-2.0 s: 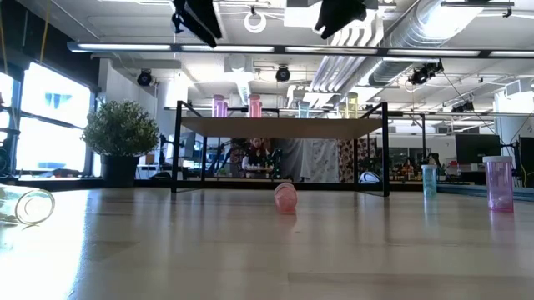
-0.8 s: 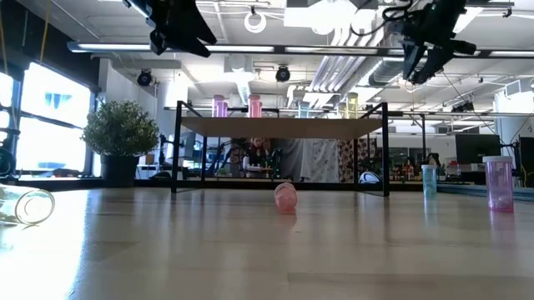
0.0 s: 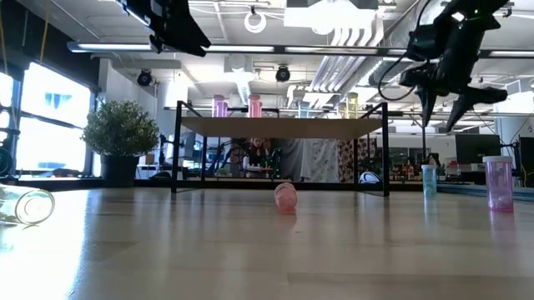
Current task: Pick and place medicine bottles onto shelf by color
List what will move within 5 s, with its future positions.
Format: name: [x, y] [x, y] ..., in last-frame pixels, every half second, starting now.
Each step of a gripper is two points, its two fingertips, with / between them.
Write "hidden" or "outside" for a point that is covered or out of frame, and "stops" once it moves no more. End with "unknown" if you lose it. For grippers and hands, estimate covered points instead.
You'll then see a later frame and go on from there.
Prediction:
blue medicine bottle: [430, 181] [430, 181] [430, 181] [430, 181] [431, 181] [431, 174] [422, 137] [386, 79] [355, 49] [332, 52] [319, 77]
robot's left gripper: [206, 53]/[210, 47] [206, 57]/[209, 51] [205, 59]/[209, 53] [205, 59]/[209, 53] [205, 59]/[209, 53] [204, 60]/[208, 53] [203, 62]/[207, 56] [201, 65]/[204, 59] [199, 67]/[203, 61] [194, 73]/[197, 67] [194, 73]/[197, 67]
robot's right gripper: [426, 129]/[446, 133] [415, 142]/[433, 148] [420, 160]/[440, 164] [420, 169]/[441, 172] [424, 173]/[438, 175] [426, 171]/[439, 172] [418, 131]/[429, 131] [382, 75]/[390, 77] [347, 26]/[353, 31] [328, 44]/[333, 48] [313, 71]/[317, 74]

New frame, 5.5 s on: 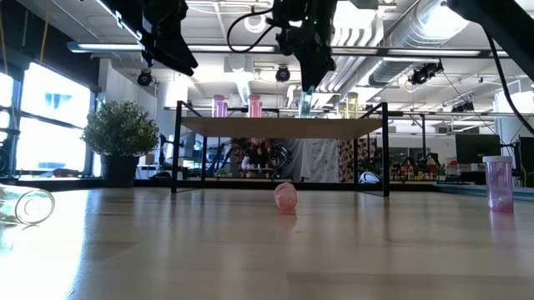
robot's right gripper: [306, 92]/[309, 95] [305, 98]/[309, 101] [306, 98]/[309, 101] [307, 99]/[310, 102] [306, 99]/[310, 102] [305, 100]/[309, 103] [303, 95]/[308, 98] [310, 76]/[314, 80] [321, 28]/[325, 36] [369, 43]/[372, 50] [365, 81]/[367, 87]

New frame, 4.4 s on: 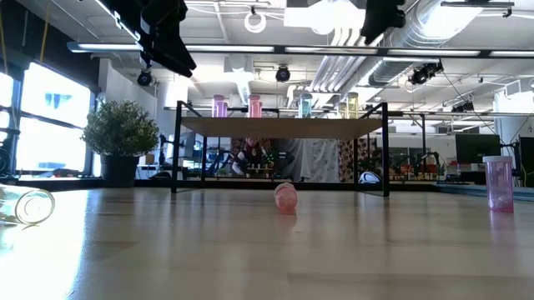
robot's left gripper: [192, 74]/[196, 68] [192, 74]/[196, 68] [192, 74]/[196, 68] [192, 74]/[196, 68] [192, 74]/[195, 68] [192, 74]/[196, 68] [191, 69]/[193, 58] [185, 54]/[185, 39] [177, 42]/[172, 23] [172, 36]/[164, 16] [172, 36]/[164, 16]
robot's right gripper: [363, 38]/[367, 45] [368, 73]/[370, 79] [354, 92]/[356, 97] [352, 106]/[356, 109] [349, 109]/[353, 112] [347, 102]/[351, 107] [369, 93]/[370, 100] [411, 104]/[413, 111] [461, 73]/[467, 81] [483, 71]/[495, 78] [510, 67]/[528, 78]

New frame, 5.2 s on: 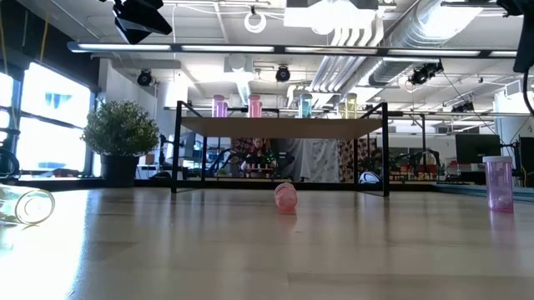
large purple medicine bottle: [499, 183] [499, 183] [499, 183] [499, 183] [499, 183] [498, 183] [488, 168] [439, 92] [377, 29] [338, 14] [304, 8]
robot's left gripper: [172, 36]/[164, 16] [171, 36]/[163, 16] [170, 34]/[162, 11] [171, 34]/[163, 12] [170, 34]/[163, 12] [172, 35]/[165, 14] [172, 35]/[165, 15] [171, 35]/[164, 13] [181, 12]/outside [216, 12]/outside outside
robot's right gripper: [521, 73]/outside outside outside [505, 192]/[526, 188] [477, 203]/[501, 201] [480, 201]/[492, 199] [477, 195]/[487, 195] [422, 100]/[429, 109] [361, 35]/[362, 52] outside/[318, 6] outside/[302, 9]

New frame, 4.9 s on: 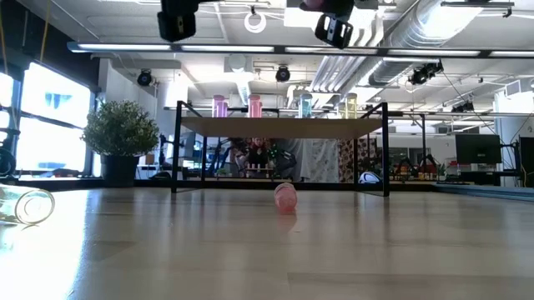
large purple medicine bottle: [307, 1] [294, 38] [290, 67] [282, 49] [273, 31] [268, 26] [268, 27] [264, 36] [260, 48] [255, 77] [234, 87]
robot's left gripper: [223, 1]/outside [224, 36]/[225, 9] [251, 70]/[255, 33] [267, 69]/[271, 29] [269, 57]/[271, 12] [267, 54]/[268, 15] [268, 46]/[268, 24] [268, 45]/[268, 25] [261, 62]/[261, 44] [256, 83]/[258, 70] [235, 91]/[238, 83]
robot's right gripper: outside/[306, 4] [296, 45]/[295, 57] [298, 75]/[296, 88] [291, 43]/[290, 60] [279, 33]/[279, 51] [271, 24]/[270, 42] [271, 23]/[270, 42] [271, 19]/[269, 49] [284, 15]/[284, 54] [311, 17]/[313, 47] [316, 15]/[320, 35]

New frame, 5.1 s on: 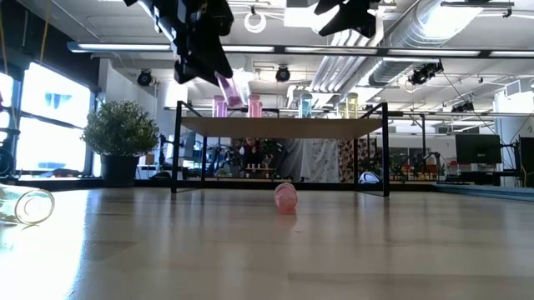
blue medicine bottle: [305, 107] [305, 107] [305, 107] [305, 107] [305, 107] [305, 107] [305, 107] [305, 107] [305, 107] [301, 106] [294, 106]
large purple medicine bottle: [229, 88] [212, 68] [210, 74] [211, 101] [213, 103] [214, 103] [213, 103] [213, 103] [213, 103] [207, 103] [199, 103]
yellow medicine bottle: [352, 107] [352, 107] [352, 107] [352, 107] [352, 107] [352, 107] [352, 107] [352, 107] [352, 107] [347, 106] [340, 106]
wooden shelf with black frame: [280, 137] [280, 137] [280, 137] [280, 137] [280, 137] [280, 137] [280, 137] [280, 137] [280, 137] [275, 137] [266, 137]
robot's left gripper: [228, 87]/[231, 80] [205, 57]/[208, 55] [214, 70]/[215, 69] [212, 95]/[211, 95] [215, 95]/[214, 95] [215, 97]/[215, 97] [213, 99]/[213, 99] [214, 99]/[214, 98] [212, 99]/[212, 99] [199, 102]/[198, 103] [163, 97]/[163, 97]
robot's right gripper: [316, 18]/[321, 36] [315, 36]/[324, 50] [317, 45]/[327, 57] stops

